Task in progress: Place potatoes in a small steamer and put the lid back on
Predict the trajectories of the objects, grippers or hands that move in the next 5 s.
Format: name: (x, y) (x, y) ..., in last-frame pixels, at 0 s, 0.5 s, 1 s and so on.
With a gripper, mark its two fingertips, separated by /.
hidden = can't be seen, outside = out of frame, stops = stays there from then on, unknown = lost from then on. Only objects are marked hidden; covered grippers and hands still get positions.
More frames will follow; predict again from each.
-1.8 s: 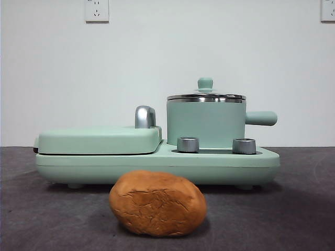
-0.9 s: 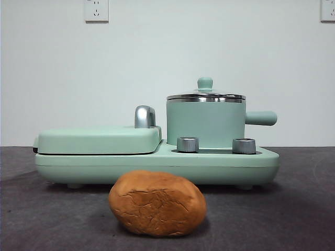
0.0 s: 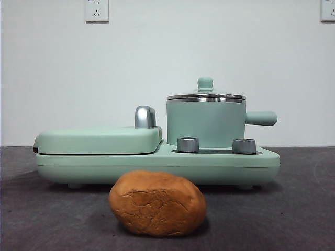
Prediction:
glass lid with green knob: (206, 91) (206, 91) (206, 91) (206, 91) (206, 91) (206, 91) (206, 91) (206, 91) (206, 92) (205, 92) (199, 74)
left gripper: outside outside outside (92, 6)/(108, 2) (150, 38)/(167, 33) (191, 62)/(210, 57) (204, 77)/(223, 72) (206, 83)/(220, 81) (207, 87)/(217, 87) (207, 87)/(216, 87) (200, 67)/(209, 67)

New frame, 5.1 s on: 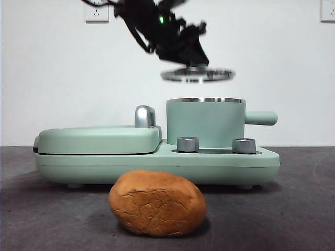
glass lid with green knob: (198, 71) (185, 10) hidden hidden (28, 6) (26, 6) (25, 5) (25, 5) (25, 5) (26, 6) (27, 8)
brown potato: (158, 203) (158, 203) (158, 203) (158, 203) (158, 203) (158, 203) (158, 203) (172, 186) (209, 56) (212, 45) (208, 72)
left gripper: (199, 64)/(208, 64) (184, 0)/(193, 0) outside outside outside outside outside outside outside outside outside
right gripper: outside outside outside outside (221, 40)/(237, 52) (190, 102)/(201, 107) (164, 185)/(173, 181) (186, 192)/(196, 185) (216, 55)/(238, 56) (214, 44)/(234, 44) (207, 72)/(225, 71)

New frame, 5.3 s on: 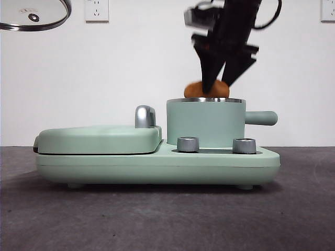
glass lid with green knob: (28, 9) (29, 12) (29, 13) (29, 13) (29, 13) (45, 10) (101, 18) (163, 33) (191, 56) (201, 75) (207, 85)
left gripper: outside outside outside outside outside outside outside (165, 20)/(176, 18) (192, 47)/(202, 45) (203, 67)/(212, 66) (208, 79)/(217, 78)
right gripper: (206, 93)/(222, 92) (205, 112)/(217, 110) (199, 115)/(222, 112) outside outside outside outside outside outside outside outside

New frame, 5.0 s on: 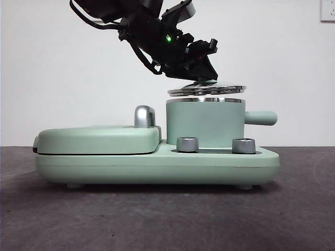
left gripper: (208, 80)/(217, 78) (208, 87)/(217, 86) (208, 88)/(217, 87) (208, 88)/(217, 87) (208, 88)/(217, 87) (207, 88)/(216, 87) (201, 88)/(219, 88) (173, 53)/(197, 46) (117, 17)/(138, 4) (48, 13)/(58, 0) outside

